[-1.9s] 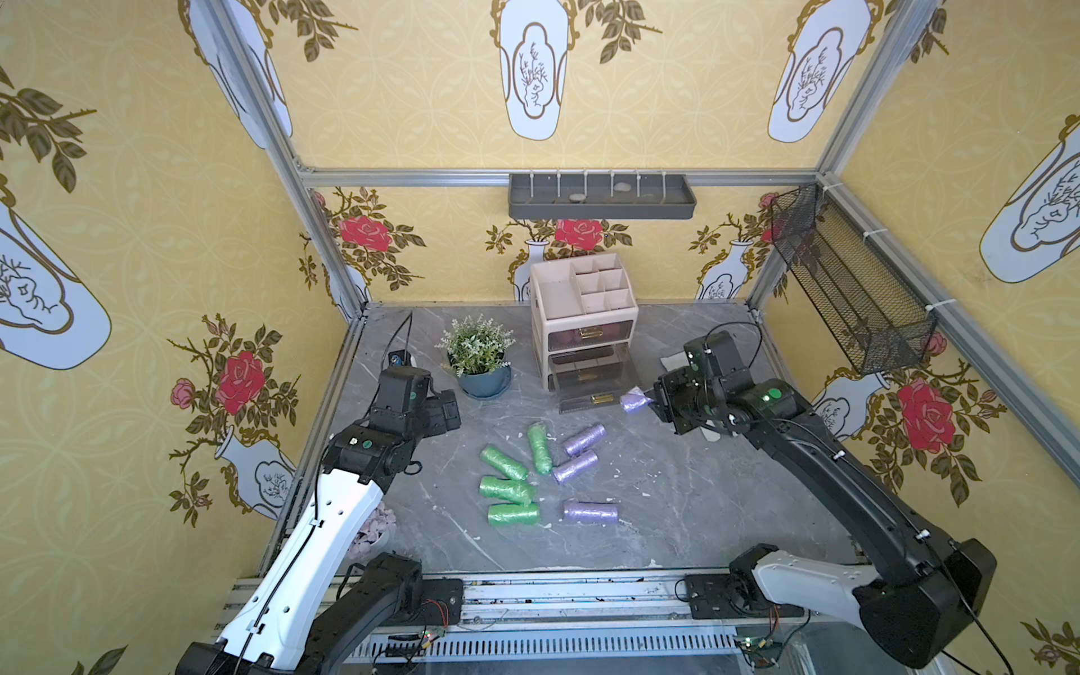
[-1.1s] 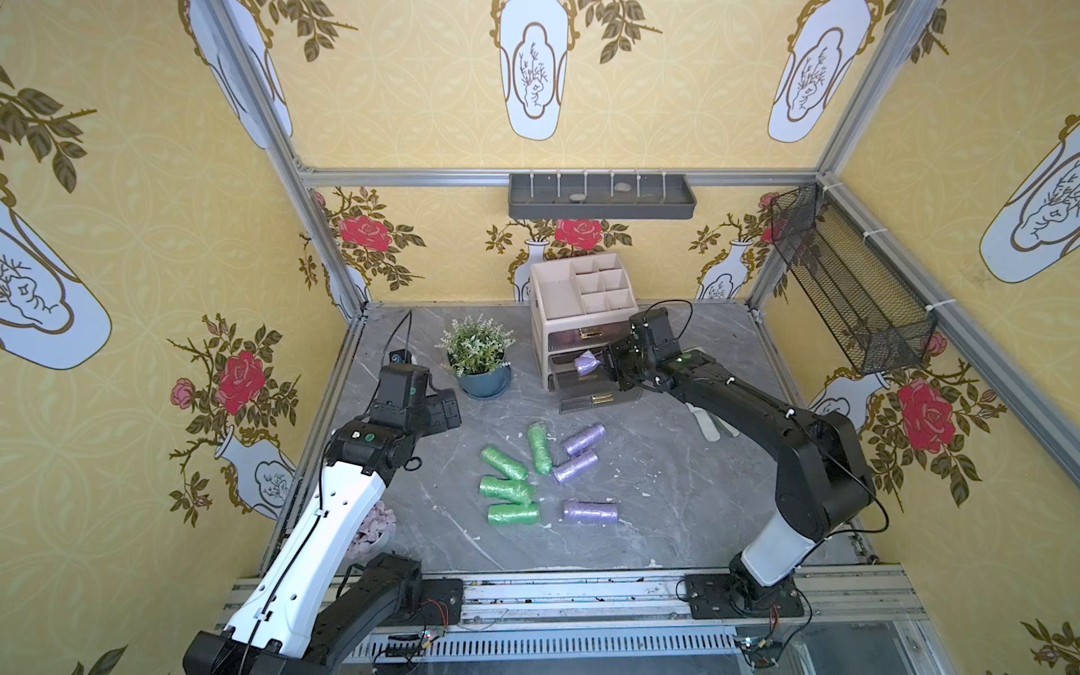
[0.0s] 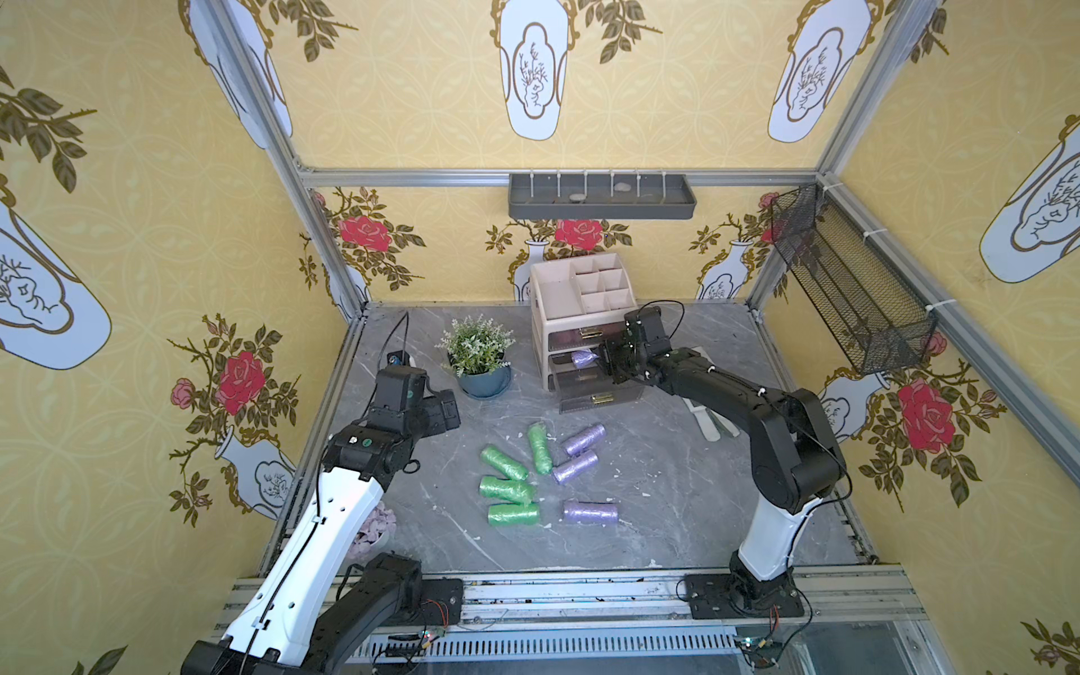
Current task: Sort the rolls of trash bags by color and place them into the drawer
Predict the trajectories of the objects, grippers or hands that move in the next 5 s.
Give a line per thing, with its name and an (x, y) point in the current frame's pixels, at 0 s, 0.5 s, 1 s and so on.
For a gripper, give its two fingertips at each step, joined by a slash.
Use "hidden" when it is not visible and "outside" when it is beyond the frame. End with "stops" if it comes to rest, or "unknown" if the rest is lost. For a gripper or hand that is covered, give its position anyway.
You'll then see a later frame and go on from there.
robot's left gripper: (402, 412)/(450, 401) (401, 411)/(450, 400) (401, 411)/(450, 400) (401, 411)/(450, 400) (401, 411)/(450, 400) (400, 415)/(444, 405) (506, 451)/(537, 469) (573, 506)/(588, 536) (585, 501)/(595, 530) (585, 503)/(593, 528) (586, 511)/(590, 525)
robot's right gripper: (594, 349)/(596, 357) (592, 345)/(595, 358) (594, 343)/(597, 356) (599, 339)/(603, 352) (611, 340)/(614, 353) (665, 358)/(670, 374) (712, 396)/(716, 413) (720, 409)/(723, 427) (719, 416)/(722, 434) stops

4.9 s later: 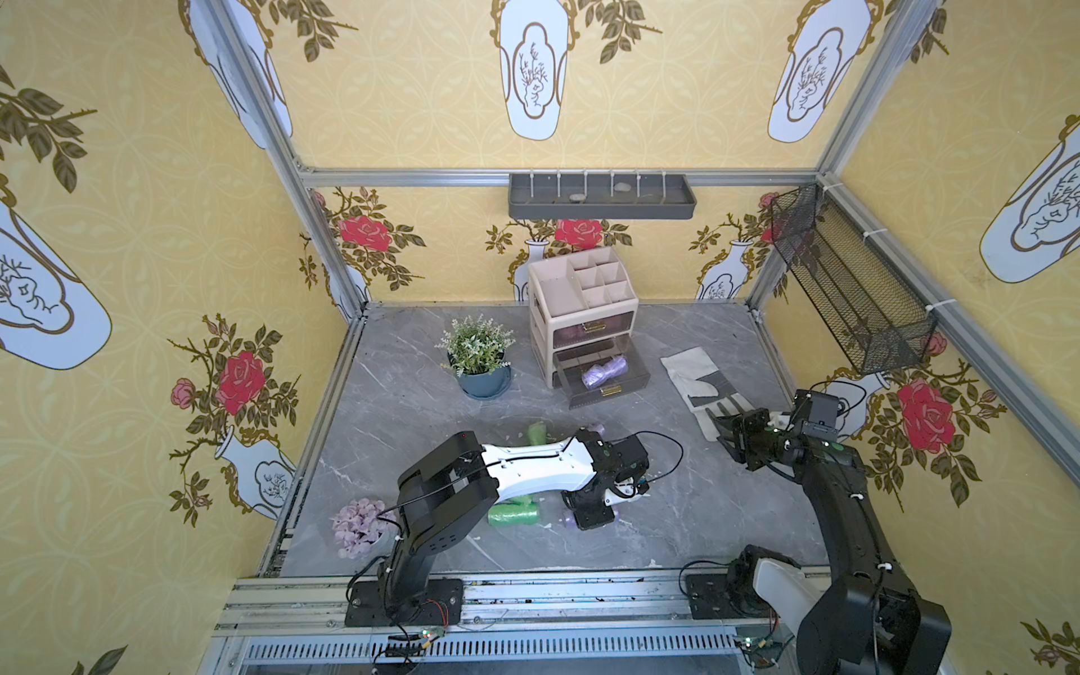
purple trash bag roll: (591, 511) (596, 496) hidden hidden hidden hidden hidden hidden hidden (597, 353) (597, 353)
robot's left gripper: (585, 510)/(590, 526) (590, 495)/(594, 505) (602, 381)/(606, 389) (600, 349)/(603, 356) (600, 347)/(604, 354) (601, 345)/(605, 353) (597, 343)/(603, 353) (597, 338)/(606, 355) (606, 325)/(620, 346) (551, 387)/(575, 413) (549, 447)/(570, 468)

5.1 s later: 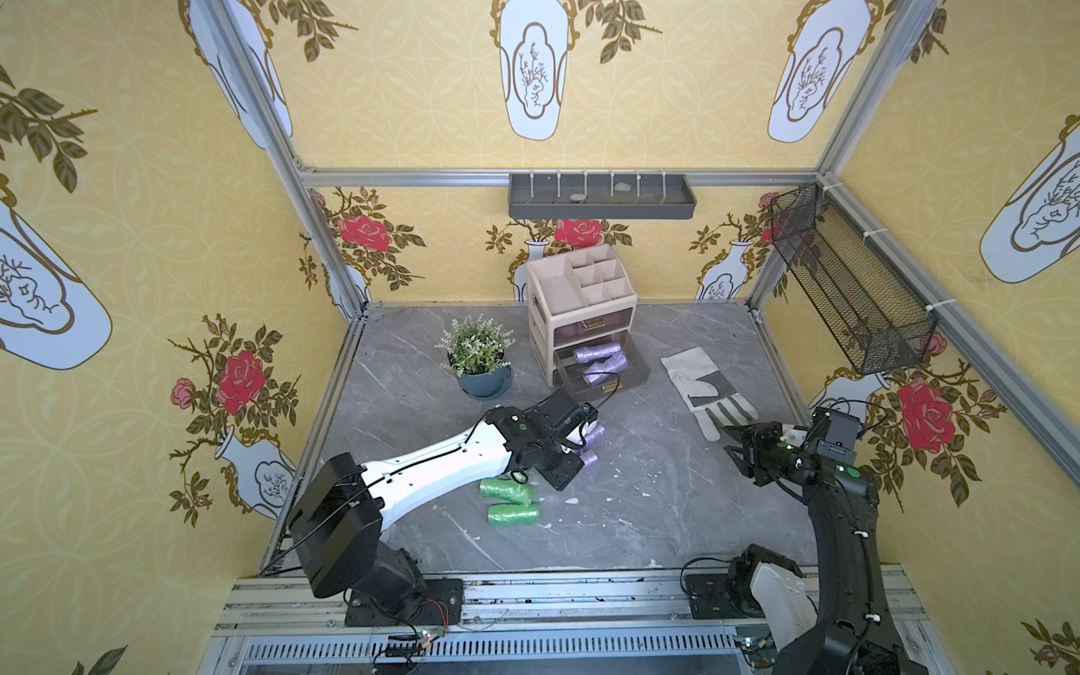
purple trash bag roll: (575, 466) (575, 466) (575, 466) (575, 466) (575, 466) (579, 457) (594, 412) (619, 361) stops
robot's left gripper: (555, 454)/(575, 474) (566, 462)/(584, 480) (563, 464)/(579, 481) (562, 464)/(578, 481) (563, 467)/(575, 481) (567, 470)/(573, 478) (579, 422)/(586, 429) (603, 351)/(609, 358) (604, 366)/(609, 372) stops

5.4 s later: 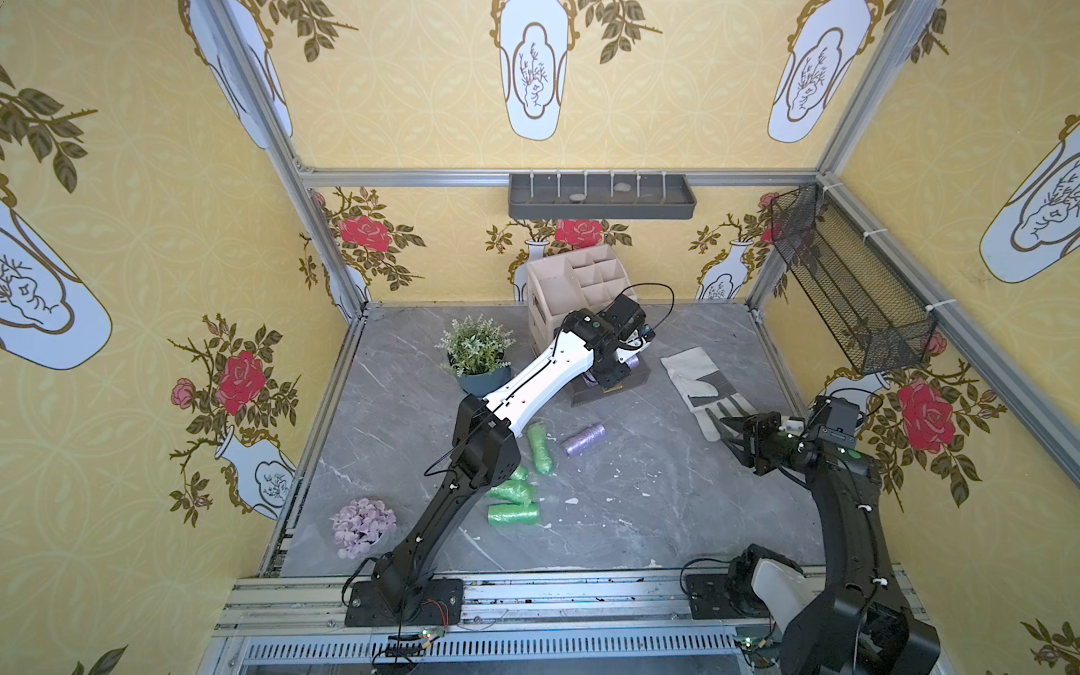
robot's left gripper: (605, 368)/(611, 377) (605, 366)/(613, 377) (606, 360)/(616, 373) (605, 359)/(613, 369) (598, 371)/(605, 380) (600, 358)/(608, 368) (579, 344)/(596, 364) (459, 370)/(503, 390) (404, 398)/(459, 407) (403, 406)/(458, 414) (406, 408)/(460, 416)
robot's right gripper: (722, 419)/(723, 437) (721, 420)/(723, 438) (721, 421)/(722, 438) (721, 421)/(722, 438) (721, 421)/(722, 439) (721, 421)/(722, 439) (728, 411)/(729, 429) (667, 416)/(672, 433) (605, 424)/(612, 439) (582, 428)/(588, 447) (580, 429)/(587, 450)

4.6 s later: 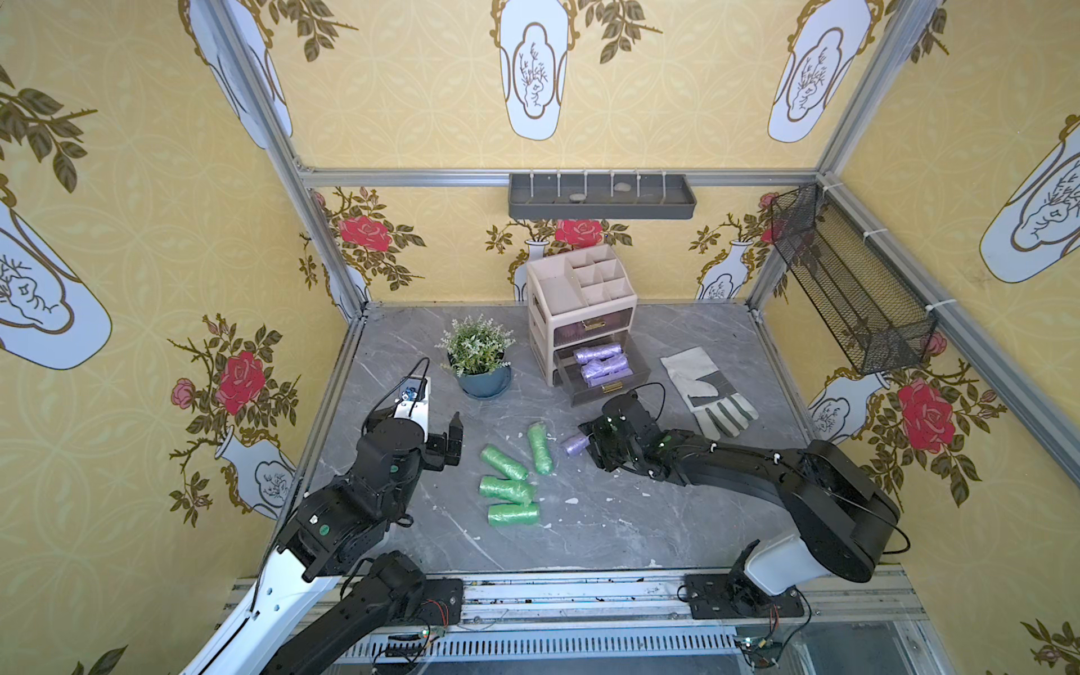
purple trash bag roll: (584, 439) (584, 439) (584, 439) (584, 439) (584, 441) (589, 440) (613, 410) (617, 378) (598, 363) (583, 361) (579, 363)
robot's right gripper: (581, 427)/(587, 446) (579, 429)/(586, 451) (578, 431)/(584, 449) (578, 435)/(583, 451) (580, 437)/(584, 451) (584, 438)/(587, 446) (604, 414)/(613, 421) (616, 379)/(624, 378) (593, 364)/(599, 362) (582, 365)/(589, 363) (580, 370)/(587, 368)

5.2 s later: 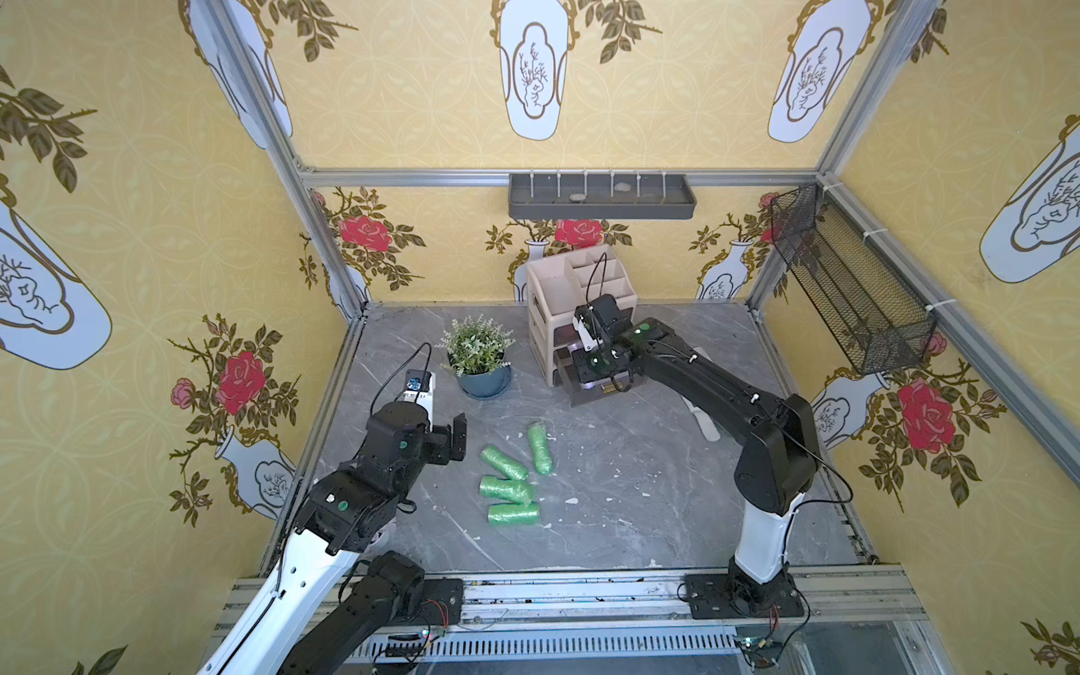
robot's left gripper: (411, 410)/(463, 416) (411, 410)/(463, 416) (411, 410)/(462, 416) (410, 410)/(461, 416) (421, 400)/(471, 406) (461, 319)/(503, 321) (503, 278)/(536, 274) (523, 290)/(549, 284) (531, 296)/(551, 290) (537, 295)/(551, 291) (540, 296)/(546, 294)
robot's right gripper: (579, 370)/(586, 368) (576, 372)/(584, 370) (576, 372)/(588, 370) (575, 372)/(588, 369) (590, 369)/(605, 367) (659, 373)/(675, 376) (684, 395)/(702, 401) (686, 404)/(704, 411) (673, 411)/(688, 419) (645, 430)/(654, 439) (632, 418)/(638, 427)

